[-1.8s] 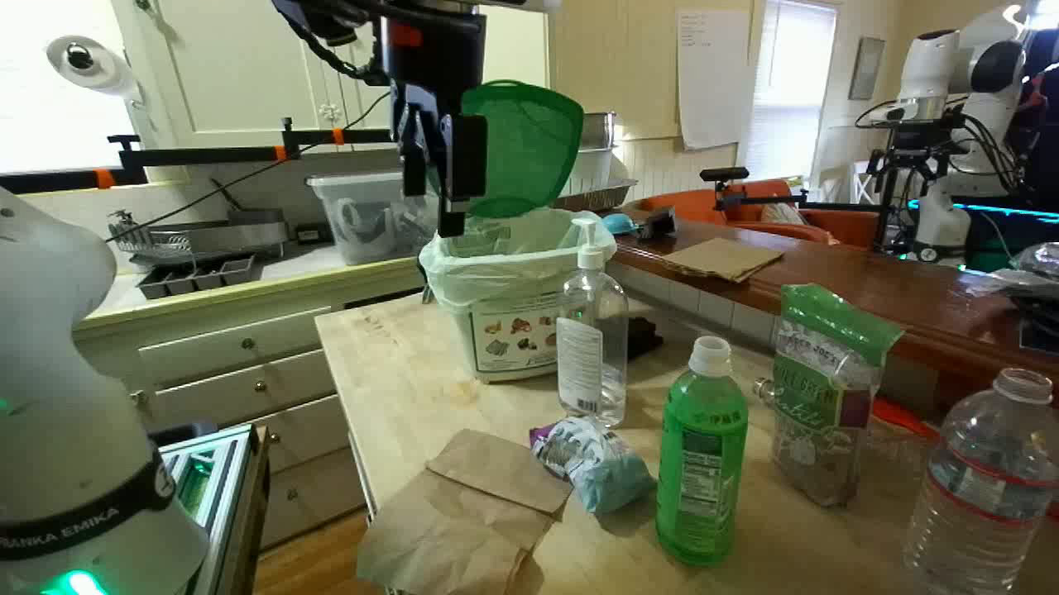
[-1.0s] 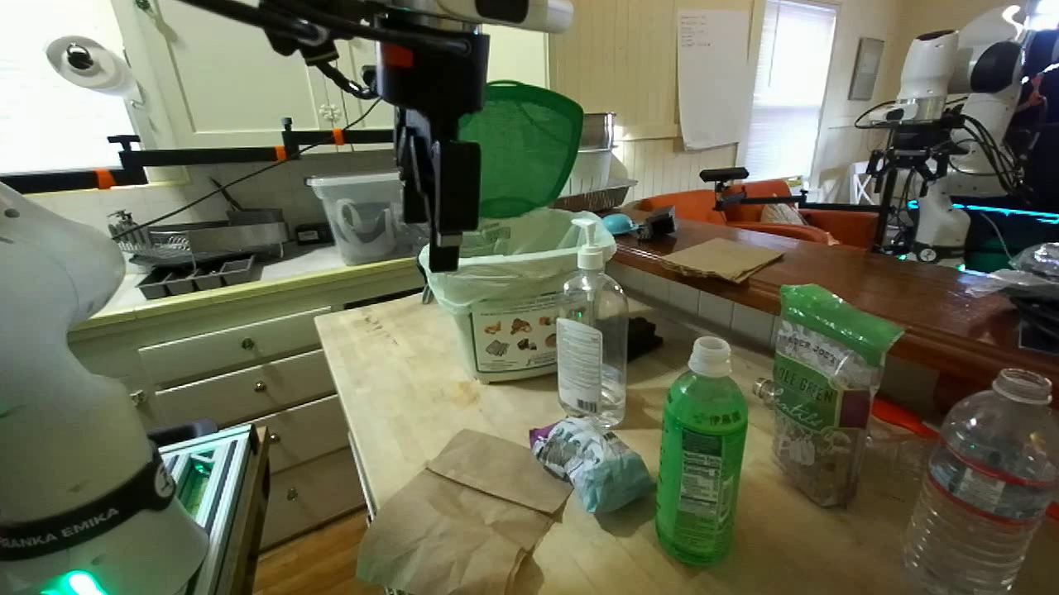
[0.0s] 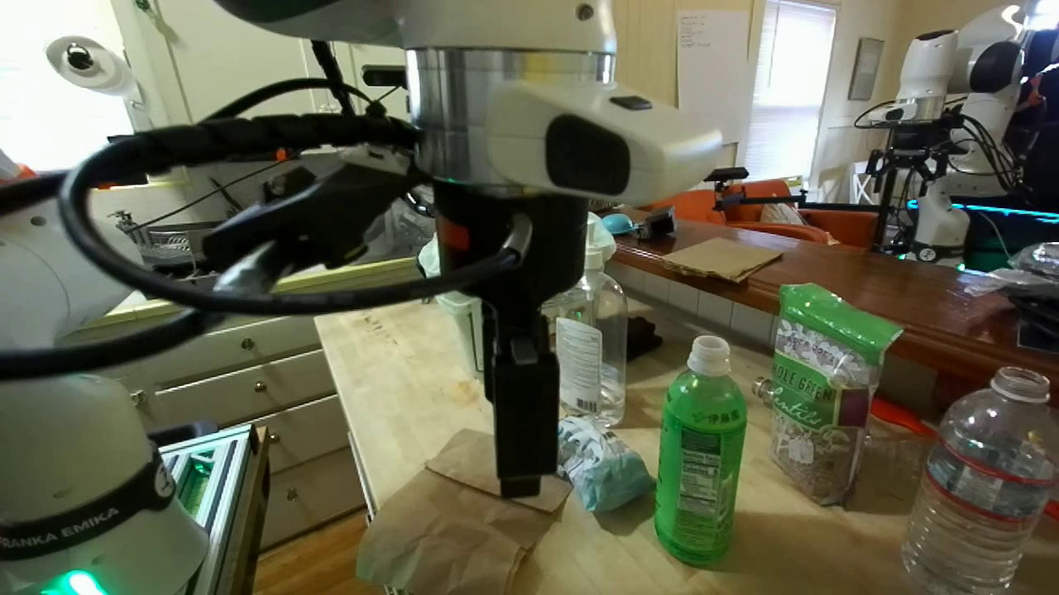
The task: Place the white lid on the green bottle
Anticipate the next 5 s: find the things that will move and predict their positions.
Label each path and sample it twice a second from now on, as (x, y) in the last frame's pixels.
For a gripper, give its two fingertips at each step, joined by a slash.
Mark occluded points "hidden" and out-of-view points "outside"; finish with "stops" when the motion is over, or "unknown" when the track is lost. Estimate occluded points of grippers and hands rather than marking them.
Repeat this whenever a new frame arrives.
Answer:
gripper: (519, 491)/(506, 393) (523, 487)/(509, 390) outside/(549, 494) outside/(629, 570) outside/(707, 581) outside/(724, 582) outside/(724, 589) outside/(741, 593) outside outside outside

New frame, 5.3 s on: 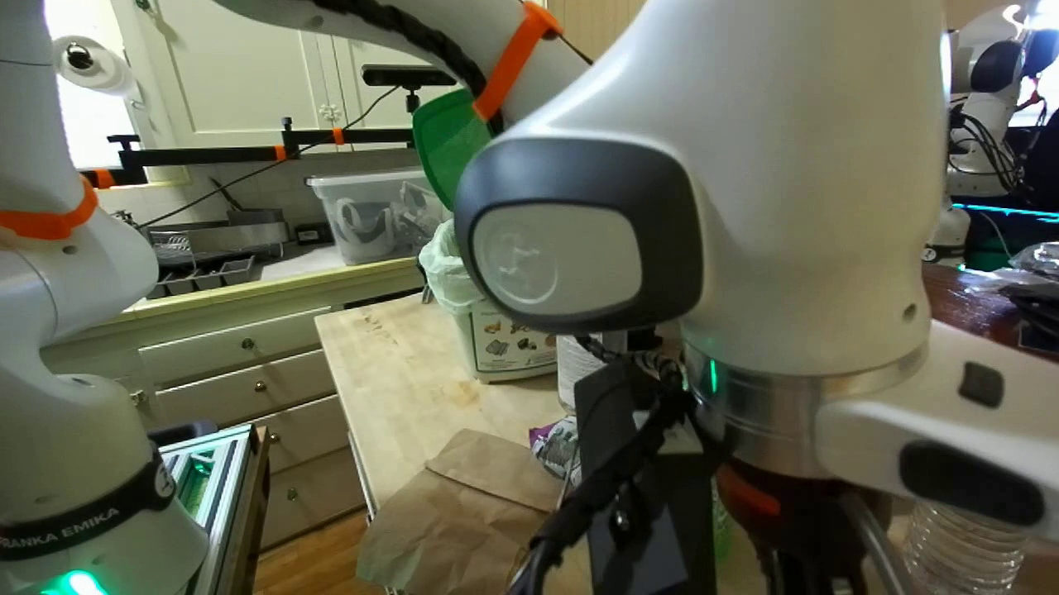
white bottle lid: hidden (768, 497) (758, 365) (741, 317) (716, 318) (706, 326) (705, 334) (708, 335) stops
gripper: outside (788, 540)/(757, 492) (793, 379)/(756, 350) (766, 316)/(732, 298) (734, 324)/(703, 308) (726, 348)/(697, 330) (727, 348)/(698, 331) (732, 349)/(702, 331) (733, 350)/(703, 333) (733, 353)/(703, 335) (742, 358)/(694, 330)

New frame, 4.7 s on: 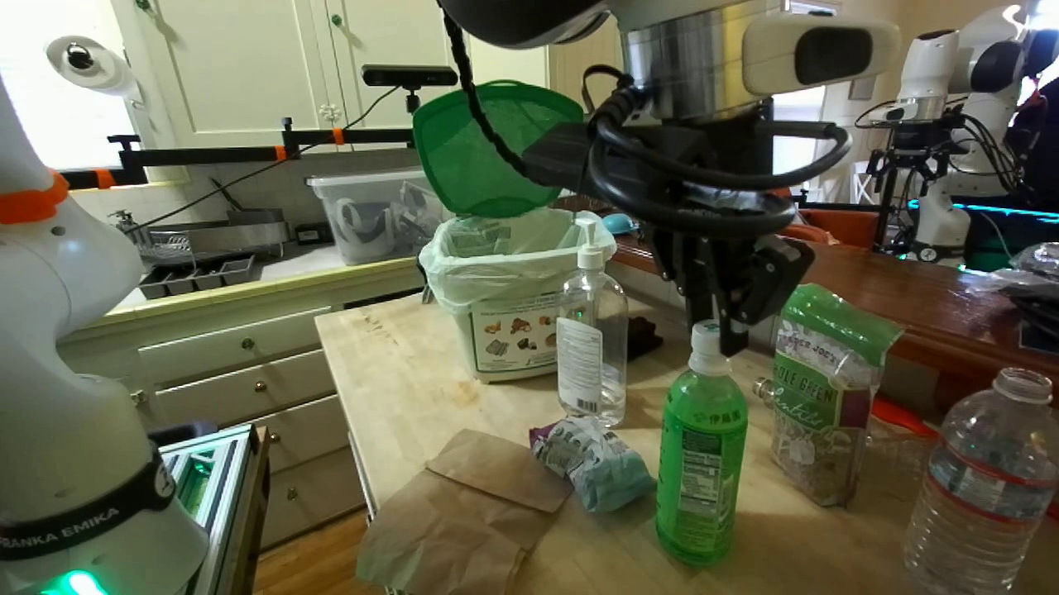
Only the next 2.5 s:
gripper: (733, 353)/(703, 335) (754, 360)/(685, 321) (773, 349)/(686, 303) (775, 307)/(688, 267) (724, 281)/(647, 244) (671, 283)/(613, 239)

